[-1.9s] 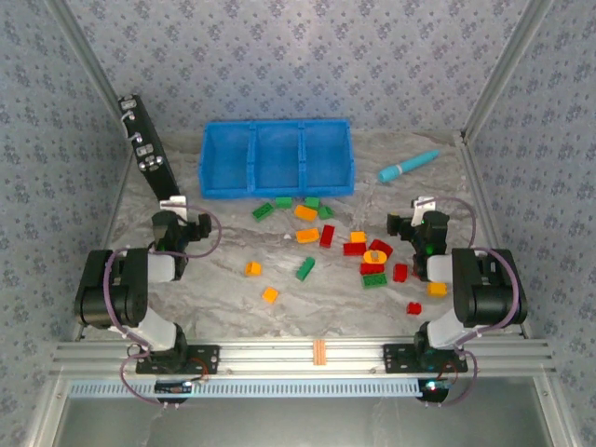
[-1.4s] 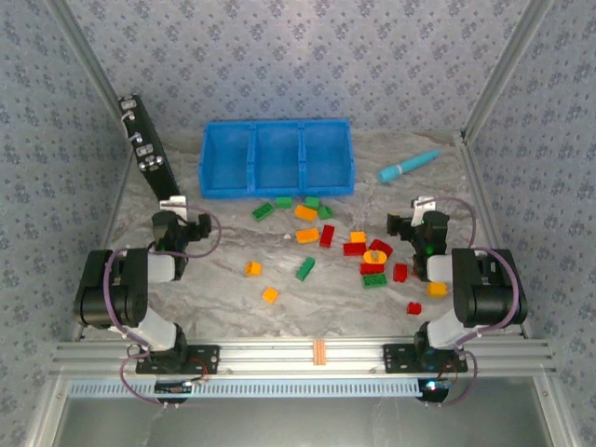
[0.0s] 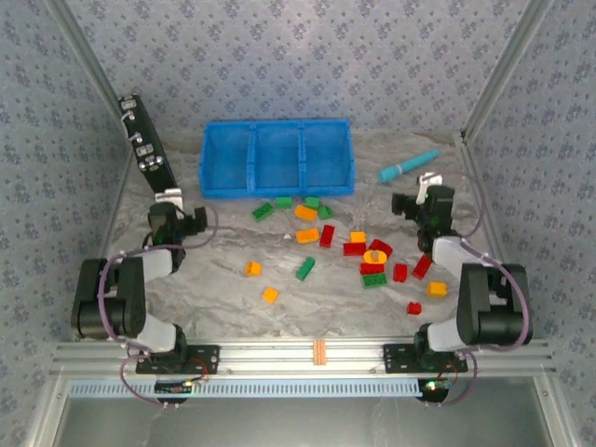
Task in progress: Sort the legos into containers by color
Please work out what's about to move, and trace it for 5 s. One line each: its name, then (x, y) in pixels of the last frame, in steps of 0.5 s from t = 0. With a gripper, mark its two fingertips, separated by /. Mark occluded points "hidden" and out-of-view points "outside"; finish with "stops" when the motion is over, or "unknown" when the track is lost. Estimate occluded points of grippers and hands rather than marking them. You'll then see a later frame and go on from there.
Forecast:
small orange brick: (358, 237) (358, 237) (358, 237) hidden hidden hidden hidden hidden (325, 172) stops
robot's left gripper: (165, 213)/(197, 209) (176, 165)/(214, 165) (179, 207)/(216, 217) (193, 222)/(227, 237) (195, 222)/(229, 239) (190, 227)/(225, 244) (189, 230)/(224, 247) (187, 230)/(223, 246) (188, 231)/(223, 247) (190, 230)/(225, 247) (196, 226)/(230, 245)
robot's right gripper: (401, 195)/(433, 196) (375, 187)/(406, 189) (345, 226)/(374, 227) (347, 235)/(370, 235) (352, 237)/(365, 237) (350, 198)/(364, 198) (326, 143)/(340, 141) (322, 150)/(334, 148) (322, 161)/(339, 159) (343, 190)/(369, 187) (365, 263)/(395, 265)

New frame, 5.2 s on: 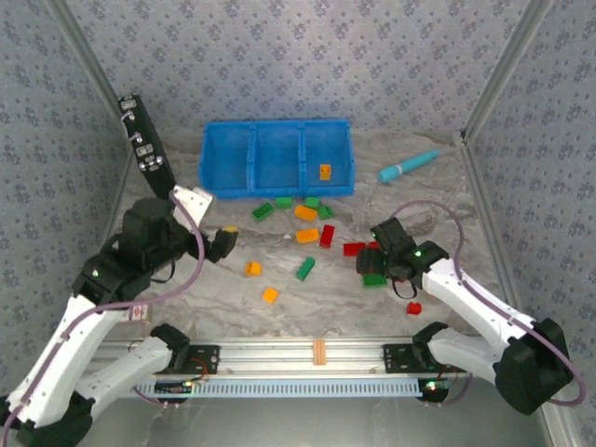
rounded orange brick: hidden hidden (374, 257) hidden (374, 255) hidden hidden hidden hidden (328, 177) (323, 169)
robot's left gripper: (199, 208)/(234, 228) (215, 169)/(251, 199) (217, 168)/(252, 200) (214, 166)/(250, 199) (205, 166)/(242, 199) (204, 169)/(240, 202) (199, 169)/(236, 203) (204, 168)/(239, 202) (205, 168)/(240, 202) (194, 168)/(231, 202) (186, 172)/(225, 205)
robot's right gripper: (364, 262)/(395, 266) (364, 255)/(394, 260) (361, 255)/(389, 259) (364, 257)/(387, 258) (367, 253)/(387, 254) (359, 203)/(380, 203) (329, 161)/(348, 159) (322, 157)/(339, 155) (320, 158)/(339, 155) (317, 150)/(336, 147) (300, 206)/(323, 200)

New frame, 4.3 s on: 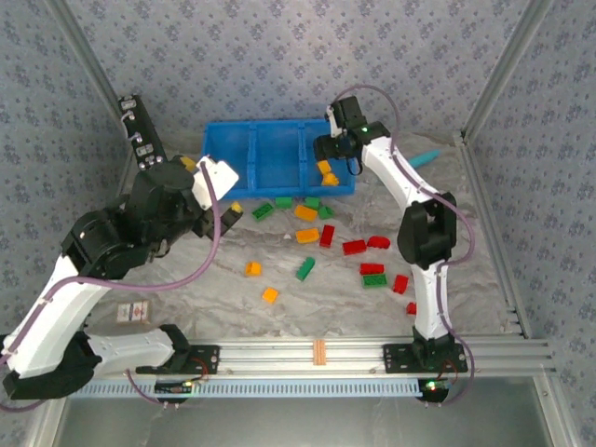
small orange brick: (323, 167) (329, 170) (335, 173) (336, 174) (336, 174) (336, 174) (336, 174) (336, 174) (336, 174) (336, 174) hidden
rounded orange brick: (330, 180) (325, 172) (320, 165) (319, 163) (319, 163) (319, 163) hidden hidden (319, 163) hidden (319, 163)
long orange brick: (307, 236) (307, 236) (307, 236) (307, 236) (307, 236) hidden hidden hidden (317, 175) hidden hidden
long red brick: (327, 236) (327, 236) (327, 236) (335, 239) stops
robot's left gripper: (197, 168)/(234, 202) (188, 169)/(226, 203) (189, 174)/(227, 208) (190, 174)/(228, 208) (191, 175)/(228, 209) (189, 174)/(227, 208) (187, 173)/(225, 207) (193, 172)/(229, 206) (192, 172)/(228, 206) (185, 175)/(223, 209) (186, 176)/(223, 210)
robot's right gripper: (320, 152)/(341, 148) (306, 178)/(327, 173) (296, 232)/(323, 223) (294, 236)/(321, 228) (297, 239)/(319, 231) (303, 230)/(321, 223) (318, 163)/(337, 159) (313, 160)/(333, 157) (312, 163)/(335, 159) (300, 187)/(319, 176) (293, 216)/(309, 203)

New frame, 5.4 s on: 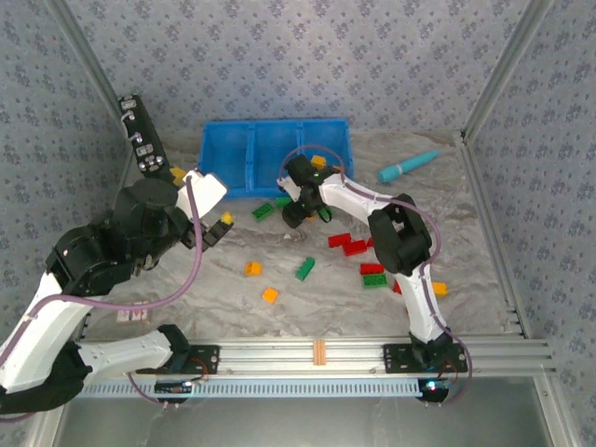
long orange brick: (305, 213) hidden hidden hidden (317, 223) hidden hidden (328, 174) stops
robot's left gripper: (189, 178)/(225, 212) (192, 177)/(228, 211) (192, 176)/(228, 211) (190, 176)/(227, 210) (187, 176)/(223, 209) (184, 174)/(222, 208) (187, 173)/(223, 207) (185, 173)/(222, 207) (172, 176)/(212, 209) (169, 179)/(209, 213) (168, 179)/(208, 213)
robot's right gripper: (292, 220)/(309, 208) (295, 216)/(309, 205) (304, 214)/(312, 206) (311, 218)/(316, 214) (318, 222)/(322, 219) (322, 172)/(326, 170) (320, 160)/(327, 157) (320, 168)/(333, 162) (282, 218)/(300, 207) (246, 276)/(265, 251) (245, 273)/(260, 248)

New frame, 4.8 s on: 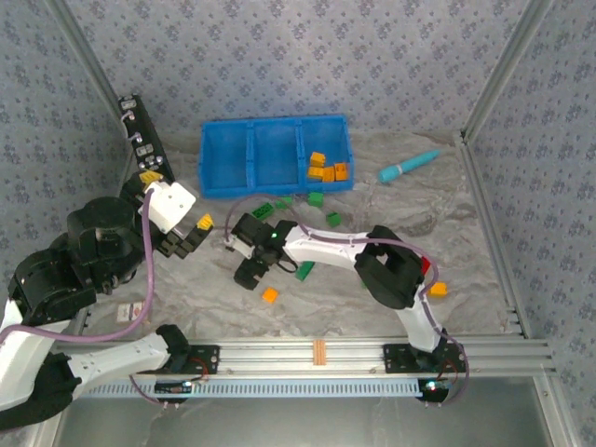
robot's left gripper: (168, 179)/(209, 213) (167, 178)/(208, 212) (176, 177)/(215, 211) (175, 173)/(215, 207) (187, 170)/(224, 204) (184, 171)/(222, 204) (173, 168)/(214, 201) (177, 168)/(219, 201) (186, 166)/(226, 200) stops
robot's right gripper: (245, 278)/(262, 252) (250, 274)/(263, 251) (254, 269)/(260, 257) (299, 199)/(307, 194) (313, 156)/(323, 153) (314, 167)/(331, 162) (250, 269)/(272, 254) (253, 309)/(274, 287) (267, 303)/(285, 281) (263, 304)/(276, 287) (276, 280)/(283, 273)

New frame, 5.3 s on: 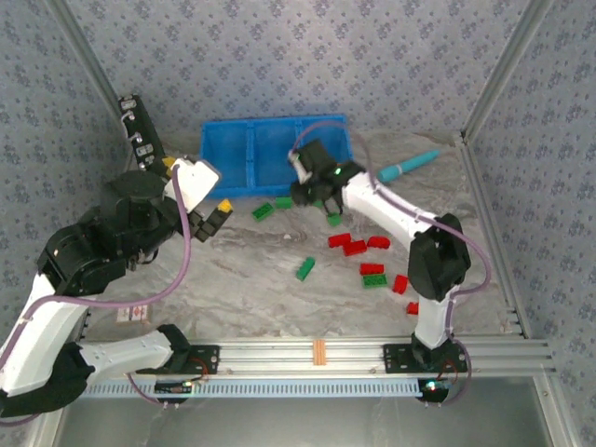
robot's left gripper: (184, 167)/(224, 200) (194, 166)/(232, 199) (204, 166)/(241, 199) (202, 169)/(239, 202) (204, 172)/(241, 204) (215, 172)/(250, 204) (218, 172)/(253, 203) (211, 170)/(247, 201) (200, 170)/(238, 201) (205, 168)/(242, 199) (207, 167)/(243, 198)
robot's right gripper: (297, 196)/(306, 192) (311, 155)/(319, 153) (315, 159)/(330, 157) (319, 176)/(338, 172) (320, 222)/(344, 215) (326, 225)/(348, 219) (329, 217)/(342, 214) (327, 207)/(336, 204) (279, 141)/(288, 138) (275, 164)/(285, 161) (275, 173)/(287, 168)

